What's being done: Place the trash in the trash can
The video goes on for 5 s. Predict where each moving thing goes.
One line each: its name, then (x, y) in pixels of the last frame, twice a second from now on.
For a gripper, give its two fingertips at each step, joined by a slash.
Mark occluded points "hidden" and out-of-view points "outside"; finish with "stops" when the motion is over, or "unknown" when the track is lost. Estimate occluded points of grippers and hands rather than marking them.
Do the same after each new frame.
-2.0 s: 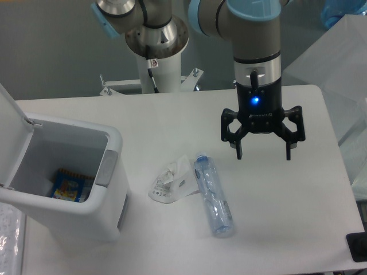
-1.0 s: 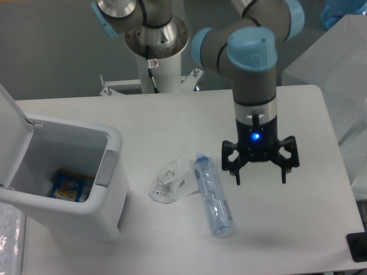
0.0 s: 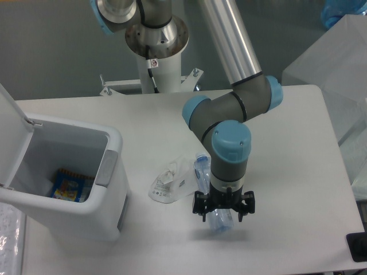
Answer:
clear plastic bottle: (214, 196) (214, 196) (214, 196) (214, 196) (217, 197) (218, 198) (218, 199) (224, 202) (241, 208) (239, 206) (205, 171)
gripper: (238, 219)/(205, 219) (235, 221)/(203, 222) (234, 222)/(203, 223) (235, 221)/(206, 222) (232, 222)/(209, 223) (233, 223)/(210, 224) (232, 223)/(211, 224) (234, 224)/(213, 225) (270, 241)/(243, 244) (266, 233)/(232, 234) (231, 189)/(191, 187)

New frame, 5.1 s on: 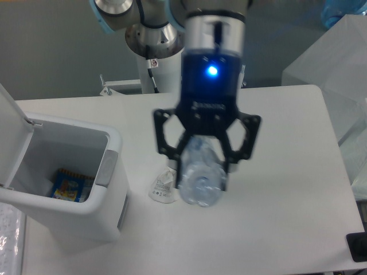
clear plastic bottle: (201, 167) (104, 159) (64, 164) (41, 171) (73, 186) stops
gripper: (226, 186)/(185, 184) (120, 177)/(76, 168) (38, 191)/(1, 177) (29, 198)/outside (40, 197)/outside (144, 189)/(93, 178) (230, 166)/(189, 164) (226, 161)/(194, 152) (200, 170)/(173, 156) (195, 173)/(171, 160) (189, 173)/(179, 167)

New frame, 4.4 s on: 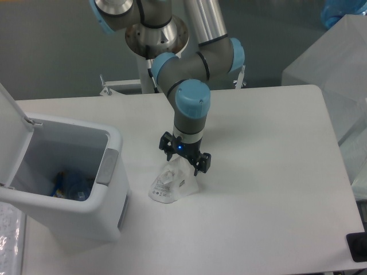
crumpled white plastic wrapper: (174, 181) (175, 186) (176, 191) (192, 206) (209, 213) (161, 174) (72, 165) (38, 168) (39, 177) (49, 178) (59, 180)
gripper: (195, 173)/(171, 159) (191, 173)/(177, 165) (185, 170)/(184, 170) (198, 180)/(198, 180) (205, 199)/(205, 199) (162, 158)/(162, 158) (96, 156)/(96, 156) (64, 152)/(64, 152) (70, 154)/(53, 142) (81, 145)/(49, 125) (167, 137)/(120, 128)

